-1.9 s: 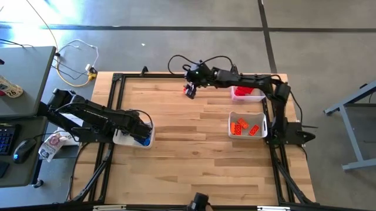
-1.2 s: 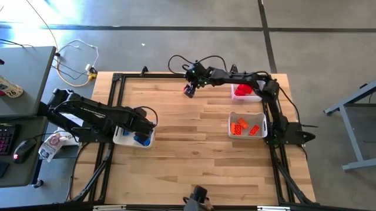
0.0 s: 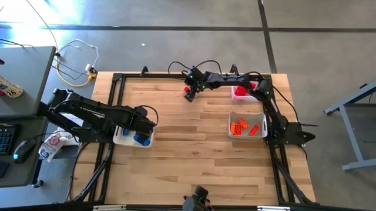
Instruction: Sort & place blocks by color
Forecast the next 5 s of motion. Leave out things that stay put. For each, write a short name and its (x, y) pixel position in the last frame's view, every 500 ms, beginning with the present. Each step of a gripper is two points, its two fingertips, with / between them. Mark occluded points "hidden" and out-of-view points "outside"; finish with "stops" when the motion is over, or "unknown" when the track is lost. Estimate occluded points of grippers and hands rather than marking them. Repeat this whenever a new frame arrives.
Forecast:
small orange block: (186, 90) (186, 90) (186, 90) (188, 90) (195, 94) (209, 101) (226, 109) (233, 115) (236, 120) (238, 124) (238, 126)
robot's left gripper: (135, 122)/(141, 127) (135, 122)/(141, 127) (135, 122)/(141, 127) (135, 122)/(141, 127) (138, 121)/(144, 127) (154, 126)/(158, 134) (169, 126)/(170, 134) (171, 117)/(173, 124) (163, 116)/(164, 123) (156, 117)/(156, 125) (152, 117)/(151, 125)
robot's right gripper: (186, 93)/(189, 88) (186, 94)/(189, 90) (186, 93)/(188, 88) (185, 93)/(187, 90) (194, 96)/(195, 93) (207, 103)/(208, 100) (226, 112)/(228, 109) (236, 122)/(238, 119) (237, 124)/(241, 120) stops

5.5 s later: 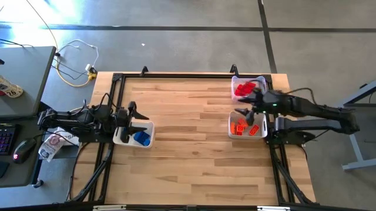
robot's left gripper: (149, 120)/(148, 129) (149, 119)/(148, 128) (149, 115)/(149, 124) (150, 118)/(149, 127) (149, 119)/(148, 128) (148, 110)/(149, 118) stops
robot's right gripper: (234, 109)/(237, 101) (243, 112)/(244, 103) (239, 116)/(239, 108) (236, 119)/(236, 111) stops

